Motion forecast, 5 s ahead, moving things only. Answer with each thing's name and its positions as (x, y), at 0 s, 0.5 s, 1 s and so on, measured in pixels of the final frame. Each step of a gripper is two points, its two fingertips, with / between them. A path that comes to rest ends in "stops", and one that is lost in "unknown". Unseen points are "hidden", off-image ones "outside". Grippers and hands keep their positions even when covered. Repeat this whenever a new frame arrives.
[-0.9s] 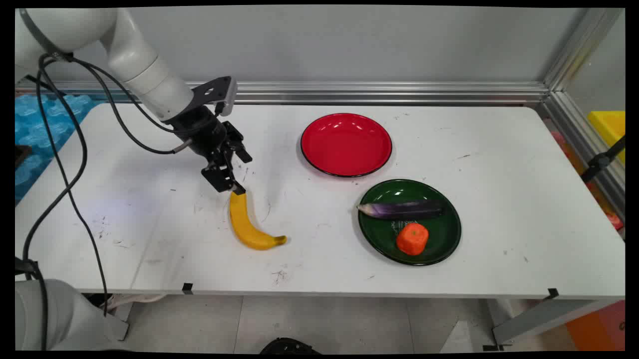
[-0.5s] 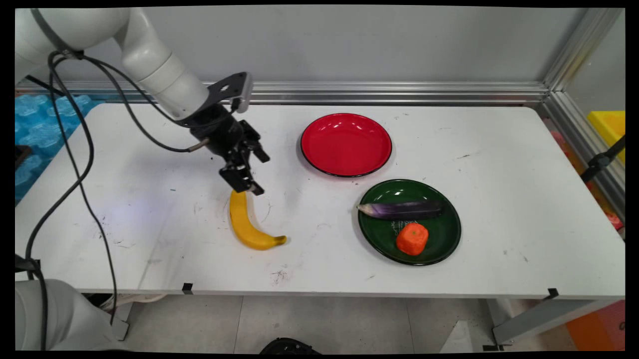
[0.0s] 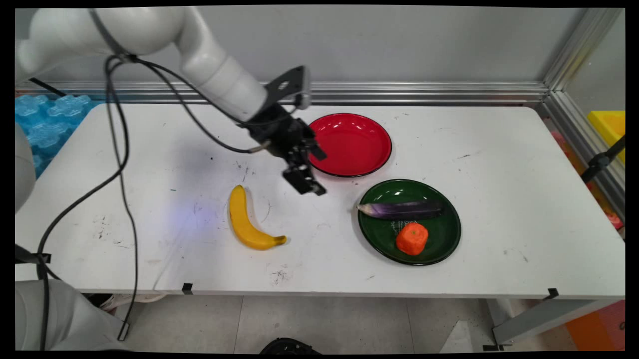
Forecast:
purple eggplant: (402, 210) (402, 210) (402, 210) (402, 210) (404, 205) (412, 188) (394, 161) (367, 140) (357, 135) (352, 133) (346, 132)
robot gripper: (321, 192)/(323, 158) (372, 202)/(370, 165) (386, 212)/(385, 176) (396, 219)/(395, 188) (400, 215)/(400, 193) (407, 196)/(405, 178) (387, 169)/(386, 151) (358, 148)/(359, 130) (348, 142)/(349, 125) (343, 140)/(344, 124) (337, 138)/(338, 123)

